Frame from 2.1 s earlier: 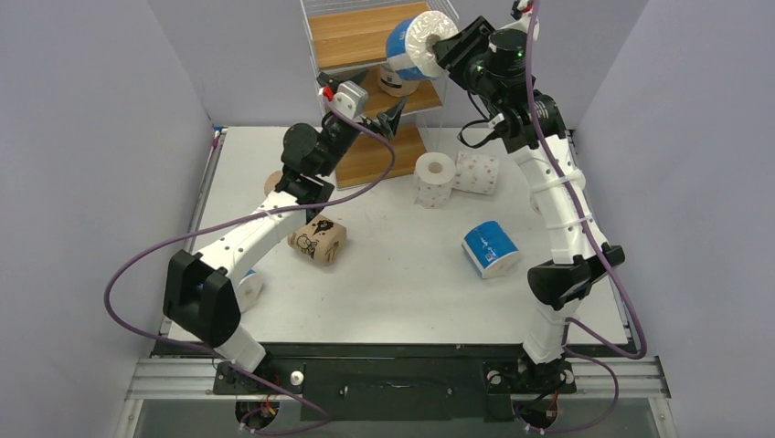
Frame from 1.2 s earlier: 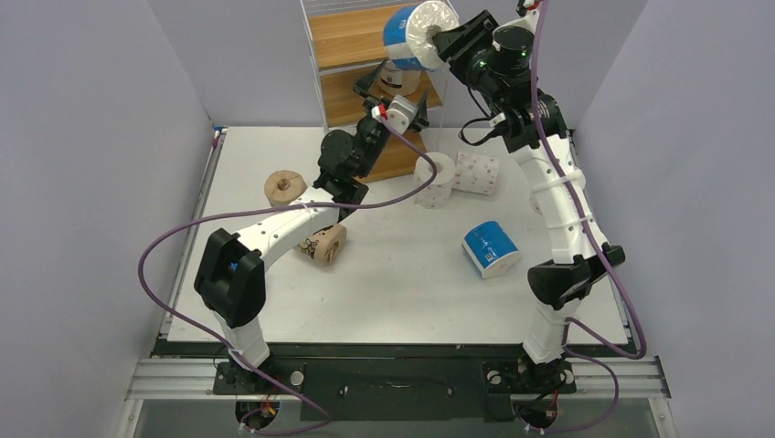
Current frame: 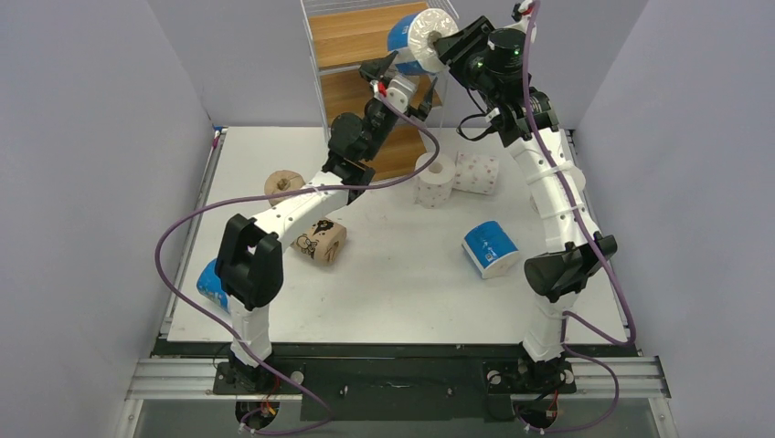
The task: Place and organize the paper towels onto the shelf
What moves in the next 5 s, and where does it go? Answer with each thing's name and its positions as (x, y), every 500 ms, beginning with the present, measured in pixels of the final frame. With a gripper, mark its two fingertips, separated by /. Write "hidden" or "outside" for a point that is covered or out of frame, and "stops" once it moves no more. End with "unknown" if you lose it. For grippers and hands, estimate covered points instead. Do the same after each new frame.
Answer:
blue-wrapped paper roll: (421, 42) (422, 37) (422, 32) (417, 28) (413, 23) (411, 17) stops
robot's left gripper: (399, 52)/(436, 76) (399, 50)/(435, 76) (398, 40)/(434, 61) (394, 40)/(429, 58) (383, 23)/(419, 35) (381, 24)/(415, 32) (387, 29)/(428, 40) (324, 80)/(368, 78) (301, 160)/(337, 153) (281, 188)/(314, 180) (278, 207)/(312, 199)
robot's right gripper: (436, 41)/(444, 51) (435, 39)/(442, 49) (433, 35)/(441, 46) (425, 25)/(438, 45) (422, 21)/(439, 47) (436, 24)/(451, 49) (439, 27)/(457, 49) (419, 37)/(430, 43) (400, 51)/(412, 58) (401, 39)/(413, 46) (402, 42)/(415, 50)

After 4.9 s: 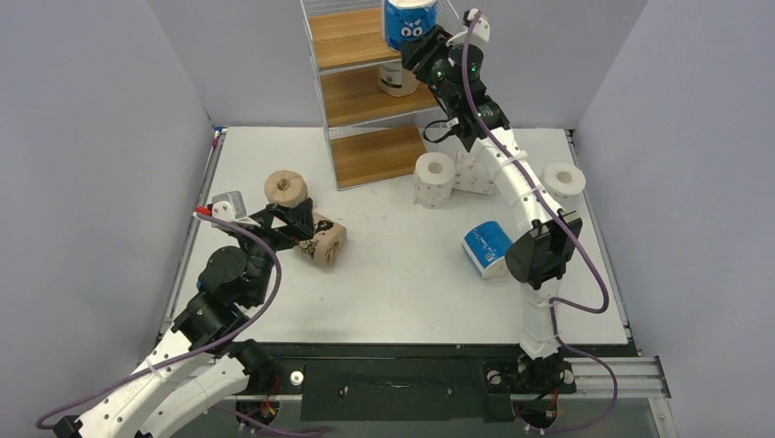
blue-wrapped paper roll: (411, 17) (411, 17) (411, 17) (411, 17) (411, 17) (411, 17) (408, 20) (401, 35) (395, 49) (395, 56) (396, 56)
three-tier wood and wire shelf: (378, 90) (378, 90) (378, 90) (378, 90) (378, 90) (378, 90) (377, 91) (370, 100) (365, 111) (365, 117) (366, 117)
brown-wrapped paper roll: (400, 70) (400, 70) (400, 70) (400, 70) (400, 70) (400, 70) (400, 74) (396, 88) (392, 102) (391, 110) (391, 110)
white dotted paper roll: (434, 179) (434, 179) (434, 179) (434, 179) (434, 179) (434, 179) (434, 179) (436, 194) (440, 206) (443, 211) (444, 212)
robot's left gripper: (277, 206)/(310, 198) (282, 202)/(317, 194) (292, 159)/(324, 146) (292, 121)/(322, 110) (303, 98)/(334, 91) (318, 95)/(332, 92) (319, 92)/(327, 91) (310, 102)/(315, 101) (301, 121)/(306, 120) (278, 122)/(301, 116) (254, 111)/(289, 105)
robot's right gripper: (402, 43)/(414, 50) (410, 51)/(426, 62) (452, 69)/(470, 79) (437, 92)/(456, 101) (440, 88)/(457, 95) (441, 92)/(444, 94) (439, 99)/(441, 100) (433, 115)/(435, 116) (428, 137)/(431, 137) (429, 142)/(438, 145) (450, 142)/(470, 151)

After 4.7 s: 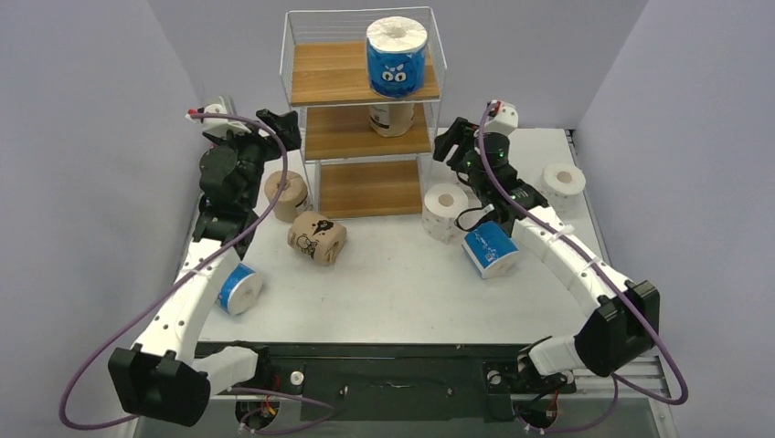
blue-wrapped paper roll: (396, 56) (396, 56) (397, 55) (402, 49) (409, 38) stops
robot's left gripper: (260, 120)/(294, 111) (296, 84)/(327, 88) (370, 78)/(380, 80) (390, 62)/(400, 64) (392, 49)/(403, 49) (388, 46)/(406, 46) (369, 74)/(395, 79) (383, 148)/(402, 154) (381, 147)/(408, 153) (379, 126)/(403, 128) (386, 114)/(410, 116)
robot's right gripper: (437, 138)/(457, 145) (462, 167)/(480, 176) (471, 198)/(486, 205) (475, 211)/(491, 217) (477, 217)/(493, 223) (478, 220)/(494, 226) (480, 222)/(495, 227) stops

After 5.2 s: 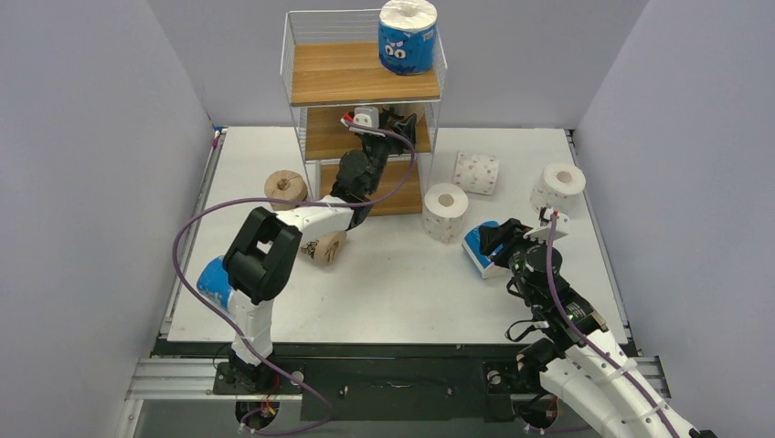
robot's left gripper: (391, 112)/(414, 113) (389, 112)/(415, 115) (365, 149)/(398, 154) (326, 196)/(362, 193) (306, 247)/(339, 240) (317, 260)/(348, 253) (329, 266)/(358, 259) (331, 266)/(360, 259) (335, 263)/(362, 259) stops
robot's right gripper: (480, 228)/(494, 233) (480, 228)/(494, 233) (479, 228)/(494, 234) (478, 229)/(497, 237) (479, 228)/(498, 238) (502, 239)/(517, 257) (494, 259)/(506, 278) (491, 252)/(500, 268) (490, 249)/(499, 266) (491, 244)/(499, 260) (486, 246)/(493, 260)

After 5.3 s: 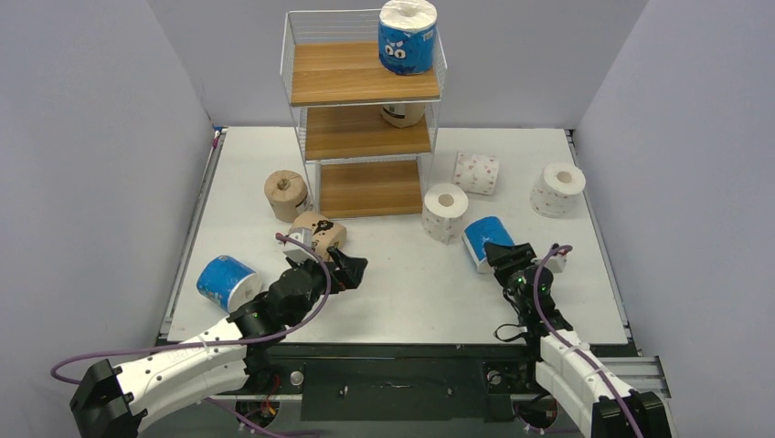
blue-wrapped paper roll: (489, 244) (485, 242) (462, 243) (438, 259) (413, 274) (411, 278) (411, 278) (411, 278) (412, 274) (415, 264) (414, 164)
robot's left gripper: (338, 263)/(366, 260) (338, 263)/(365, 260) (329, 267)/(358, 263) (318, 268)/(346, 262) (318, 270)/(346, 264) (317, 271)/(347, 264) (318, 272)/(347, 265) (319, 272)/(348, 266) (320, 272)/(349, 266) (316, 260)/(346, 255) (307, 174)/(344, 175)
robot's right gripper: (487, 245)/(491, 254) (501, 240)/(509, 248) (417, 259)/(432, 255) (404, 279)/(416, 271) (395, 287)/(415, 271) (420, 250)/(448, 249) (413, 263)/(434, 268) (416, 266)/(434, 270) (414, 270)/(428, 272) (421, 254)/(435, 255) (425, 156)/(439, 160)

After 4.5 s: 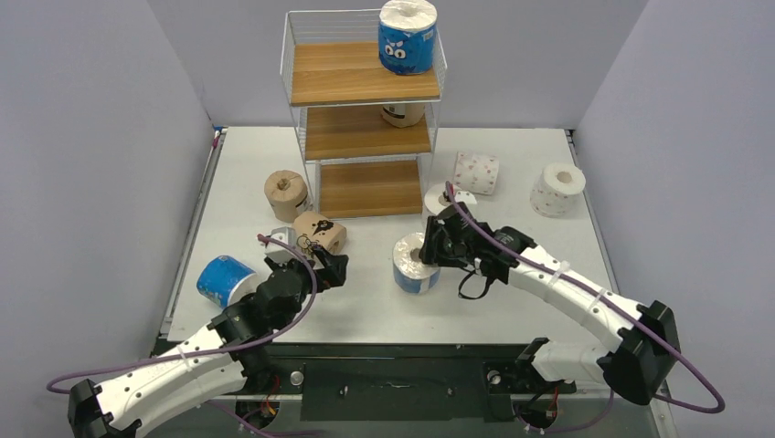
blue-wrapped paper roll: (415, 264) (414, 163) (390, 113) (376, 92) (366, 81) (364, 76) (358, 73) (354, 70) (354, 60) (351, 52) (352, 48)
robot's left gripper: (316, 261)/(346, 256) (306, 176)/(344, 177) (320, 119)/(362, 139) (335, 110)/(374, 138) (339, 97)/(380, 124) (332, 82)/(375, 105) (330, 78)/(373, 99) (326, 68)/(370, 86) (326, 57)/(370, 73) (325, 51)/(368, 65) (327, 52)/(370, 65)
robot's right gripper: (421, 255)/(435, 257) (425, 157)/(440, 161) (404, 106)/(418, 112) (391, 85)/(404, 93) (381, 75)/(393, 84) (378, 73)/(389, 82) (374, 62)/(390, 76) (379, 57)/(397, 73) (407, 93)/(424, 107) (427, 148)/(443, 156) (435, 191)/(452, 194)

